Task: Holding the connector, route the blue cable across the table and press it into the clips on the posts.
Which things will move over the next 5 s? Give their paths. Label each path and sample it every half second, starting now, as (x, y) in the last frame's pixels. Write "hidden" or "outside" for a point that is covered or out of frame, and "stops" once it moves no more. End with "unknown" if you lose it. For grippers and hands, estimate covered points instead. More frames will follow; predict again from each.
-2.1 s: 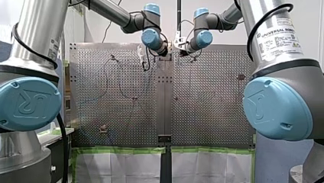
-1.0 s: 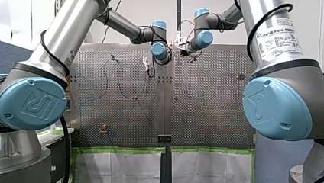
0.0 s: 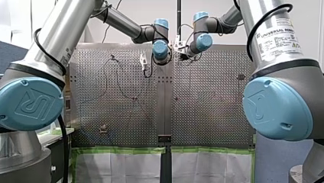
blue cable: (127, 94) (127, 94) (128, 94) (129, 96) (132, 97) (133, 98) (134, 98) (135, 98) stops
robot's left gripper: (163, 61) (163, 62) (163, 80) (164, 96) (165, 99) (167, 102) (168, 99) (166, 101) (166, 100) (165, 100) (171, 98)
robot's right gripper: (182, 57) (183, 66) (184, 73) (187, 80) (189, 98) (194, 98) (196, 98) (199, 97) (203, 96) (205, 96) (207, 98)

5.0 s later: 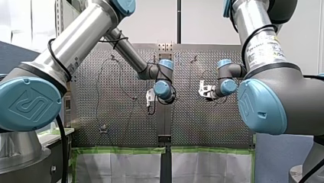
blue cable: (137, 97) (138, 96) (139, 96) (141, 95) (141, 95) (141, 95) (141, 95) (142, 94) (142, 92) (143, 90) (144, 88)
robot's left gripper: (171, 98) (184, 93) (189, 90) (191, 100) (192, 102) (193, 94) (192, 103) (193, 100) (191, 95) (189, 85) (188, 62)
robot's right gripper: (207, 98) (210, 98) (213, 95) (215, 87) (215, 89) (215, 90) (215, 90) (215, 89) (215, 78) (214, 60) (213, 58)

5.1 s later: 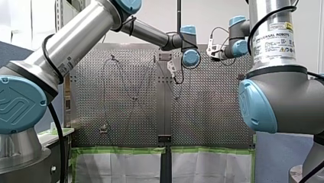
robot's left gripper: (188, 60) (188, 60) (184, 62) (184, 63) (186, 65) (188, 65) (189, 54) (182, 45) (174, 37) (173, 44) (173, 68)

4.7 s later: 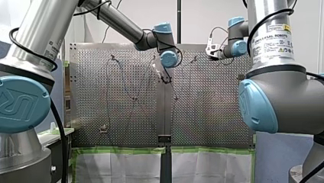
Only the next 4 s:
robot's left gripper: (173, 54) (173, 75) (170, 83) (166, 89) (161, 94) (155, 103) stops

